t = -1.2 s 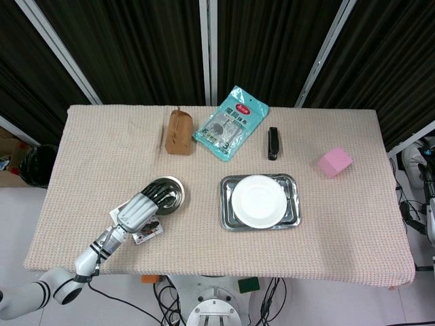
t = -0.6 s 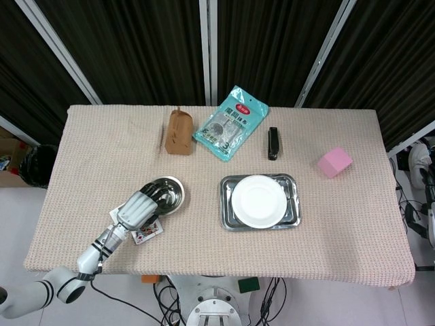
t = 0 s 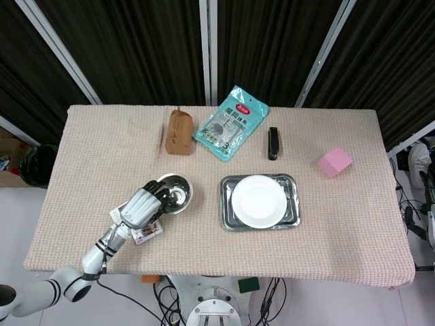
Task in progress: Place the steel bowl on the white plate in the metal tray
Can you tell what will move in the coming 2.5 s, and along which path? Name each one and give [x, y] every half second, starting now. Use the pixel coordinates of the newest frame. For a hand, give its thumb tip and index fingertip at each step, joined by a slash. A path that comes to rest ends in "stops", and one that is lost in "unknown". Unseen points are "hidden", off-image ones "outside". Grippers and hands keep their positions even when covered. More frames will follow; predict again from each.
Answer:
steel bowl: [173, 194] [212, 191] [248, 195] [267, 202] stops
five-fingered robot hand: [164, 209]/[169, 199] [199, 205]/[206, 196] [234, 207]/[242, 200] [253, 213]/[262, 205] [254, 212]/[263, 204] [254, 212]/[267, 203]

